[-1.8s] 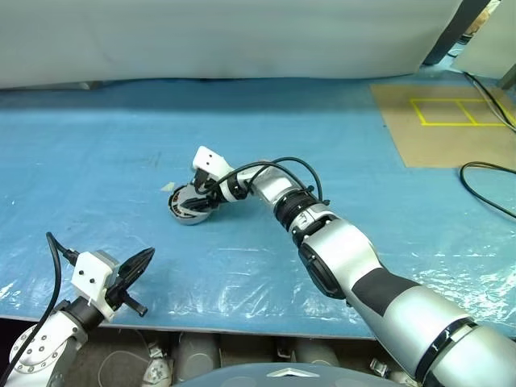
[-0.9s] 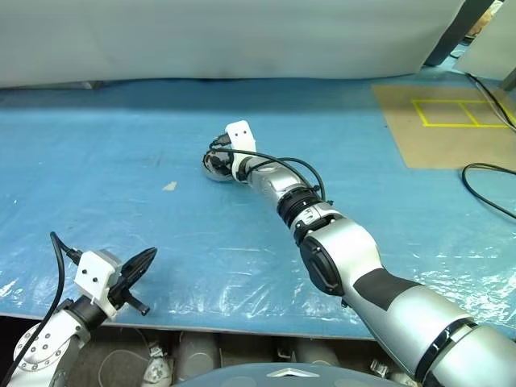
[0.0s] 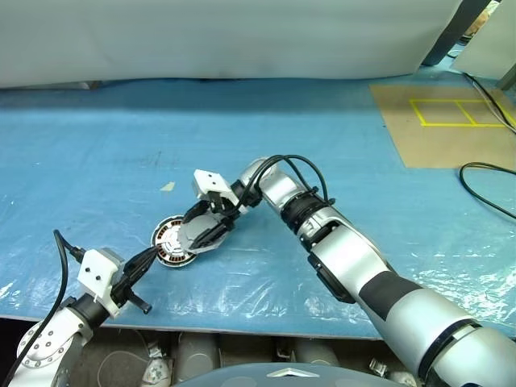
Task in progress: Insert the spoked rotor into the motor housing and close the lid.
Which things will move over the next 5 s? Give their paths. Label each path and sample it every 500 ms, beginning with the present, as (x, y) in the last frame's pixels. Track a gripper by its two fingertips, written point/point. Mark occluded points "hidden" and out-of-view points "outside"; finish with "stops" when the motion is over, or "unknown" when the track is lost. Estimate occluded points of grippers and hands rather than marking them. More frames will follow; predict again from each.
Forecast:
round silver lid: (202, 232) (229, 224) (249, 209) (225, 184) (217, 179) (219, 205) (241, 217) (245, 207) (226, 177) (220, 175) (224, 191)
round metal motor housing: (176, 241) (199, 231) (225, 219) (217, 190) (213, 184) (201, 206) (211, 211) (217, 205) (221, 181) (217, 179) (220, 195)
spoked rotor: (175, 240) (199, 229) (224, 217) (216, 187) (212, 181) (200, 203) (210, 209) (216, 202) (220, 177) (216, 176) (219, 192)
left gripper: (159, 245)/(161, 248) (157, 247)/(159, 249) (156, 248)/(158, 250) (158, 248)/(160, 250) (159, 242)/(160, 244) (160, 232)/(162, 235) (157, 233)/(159, 235) (158, 233)/(159, 235) (161, 232)/(163, 235) (165, 232)/(166, 234) (170, 229)/(172, 231)
right gripper: (189, 248)/(182, 222) (219, 239)/(208, 214) (239, 223)/(229, 200) (210, 187)/(220, 171) (201, 180)/(216, 165) (205, 215)/(208, 191) (233, 231)/(223, 204) (234, 219)/(229, 196) (210, 178)/(224, 163) (205, 177)/(217, 163) (212, 199)/(215, 179)

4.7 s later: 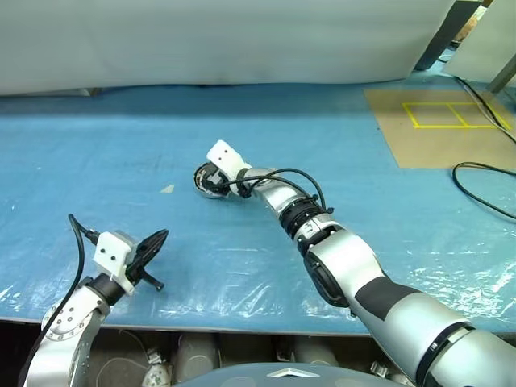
round silver lid: (215, 177) (229, 200) (243, 222) (235, 225) (227, 223) (221, 226) (219, 225) (215, 222) (208, 218) stops
round metal motor housing: (213, 181) (225, 205) (237, 229) (230, 234) (222, 233) (217, 234) (217, 232) (214, 227) (209, 222) stops
spoked rotor: (212, 177) (224, 202) (236, 226) hidden hidden hidden hidden hidden hidden hidden hidden
left gripper: (167, 229)/(169, 231) (172, 229)/(174, 231) (176, 228)/(179, 231) (195, 220)/(196, 223) (203, 215)/(205, 217) (192, 218)/(194, 220) (187, 224)/(189, 227) (193, 228)/(194, 231) (190, 228)/(192, 231) (194, 222)/(196, 225) (207, 198)/(209, 201)
right gripper: (202, 182)/(210, 164) (218, 210)/(218, 188) (235, 237)/(227, 212) (225, 239)/(219, 214) (213, 234)/(213, 210) (207, 236)/(209, 211) (205, 235)/(207, 210) (199, 232)/(203, 206) (192, 227)/(197, 202) stops

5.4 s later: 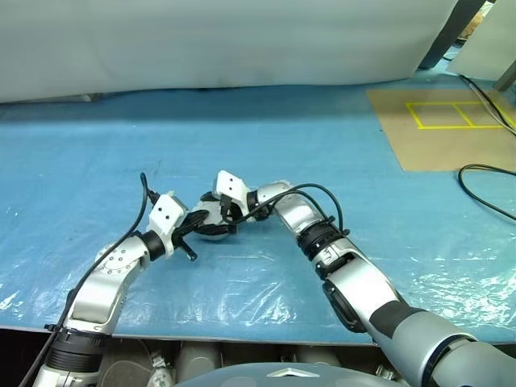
round silver lid: (212, 217) (215, 216) (214, 216) (201, 223) (199, 210) (189, 201) (180, 192) (178, 177) (176, 162) (163, 173) (157, 170)
round metal motor housing: (212, 220) (215, 221) (215, 221) (202, 227) (200, 215) (191, 206) (181, 196) (179, 182) (177, 167) (164, 176) (159, 173)
left gripper: (207, 210)/(209, 213) (209, 210)/(210, 213) (208, 210)/(210, 213) (205, 210)/(206, 212) (198, 210)/(200, 213) (175, 202)/(177, 205) (160, 191)/(163, 197) (159, 179)/(163, 189) (158, 167)/(162, 180) (172, 157)/(173, 180) (161, 153)/(164, 175)
right gripper: (194, 231)/(200, 199) (210, 227)/(215, 194) (215, 219)/(230, 210) (194, 230)/(205, 241) (201, 215)/(206, 227) (197, 205)/(202, 214) (196, 195)/(200, 202) (196, 182)/(199, 189) (196, 168)/(198, 177) (185, 178)/(189, 186) (185, 173)/(190, 182)

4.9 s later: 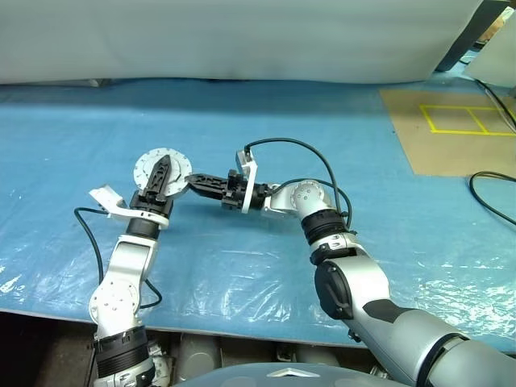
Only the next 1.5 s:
round silver lid: (162, 172) (137, 163) (127, 165) (117, 168)
round metal motor housing: (164, 175) (139, 166) (129, 169) (118, 171)
left gripper: (168, 155)/(169, 177) (136, 148)/(141, 167) (126, 148)/(131, 167) (115, 148)/(120, 168)
right gripper: (185, 178)/(189, 186) (188, 153)/(196, 165) (184, 140)/(192, 151) (181, 127)/(188, 137)

